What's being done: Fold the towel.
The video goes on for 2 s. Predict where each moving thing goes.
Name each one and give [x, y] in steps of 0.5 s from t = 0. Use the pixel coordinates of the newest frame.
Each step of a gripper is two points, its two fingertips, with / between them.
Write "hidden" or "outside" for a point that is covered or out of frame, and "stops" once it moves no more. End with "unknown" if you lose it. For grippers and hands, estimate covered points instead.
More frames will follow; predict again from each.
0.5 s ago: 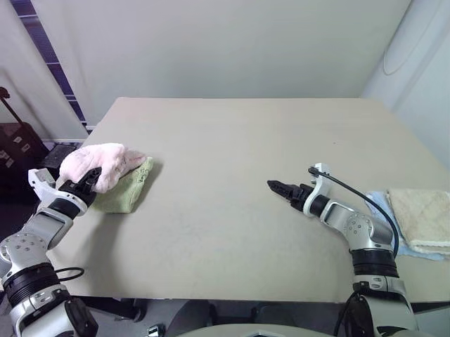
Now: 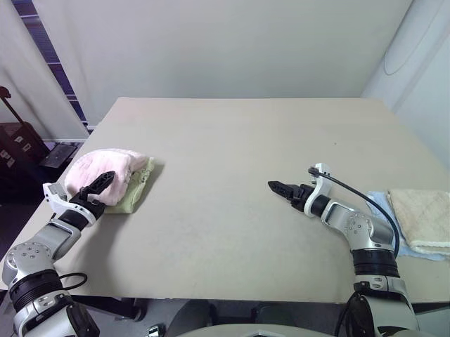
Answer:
left gripper: [115, 172]/[112, 190] [112, 195]/[112, 215] [140, 193]/[144, 213] [182, 182]/[187, 206] [214, 174]/[221, 200]
right gripper: [268, 182]/[270, 186] [267, 183]/[269, 186] [284, 184]/[279, 189] [304, 185]/[290, 193] [320, 186]/[300, 197]

